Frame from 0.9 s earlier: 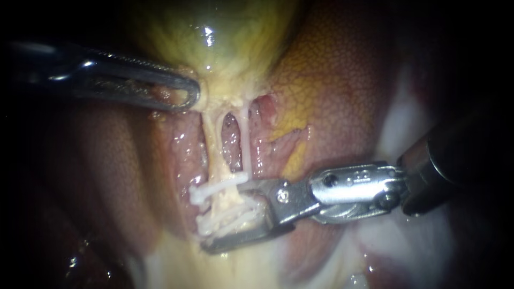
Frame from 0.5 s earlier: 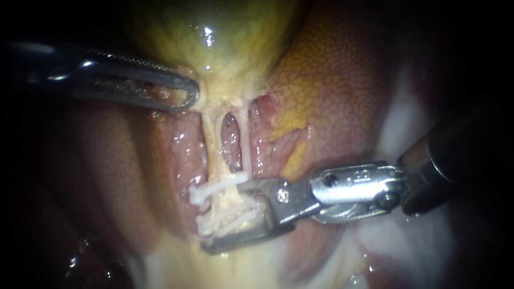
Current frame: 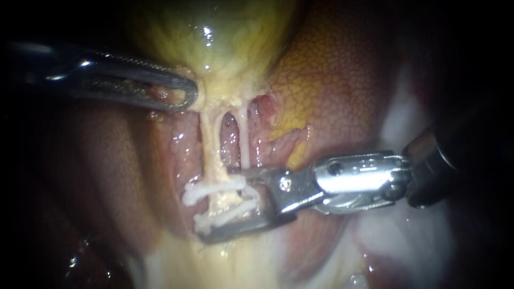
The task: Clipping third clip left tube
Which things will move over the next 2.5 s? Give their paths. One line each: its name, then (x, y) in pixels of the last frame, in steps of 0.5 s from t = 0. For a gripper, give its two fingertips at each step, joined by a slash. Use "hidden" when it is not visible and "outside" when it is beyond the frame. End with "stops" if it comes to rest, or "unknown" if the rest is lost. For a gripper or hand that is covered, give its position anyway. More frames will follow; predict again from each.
white surgical clip: (226, 205) (221, 187) (217, 170) (212, 153) (210, 141) (208, 129)
right gripper: (200, 238)/(191, 185) (195, 220)/(186, 168) (190, 202)/(180, 150) (186, 184)/(174, 132) (179, 165)/(171, 128) (172, 147)/(168, 124)

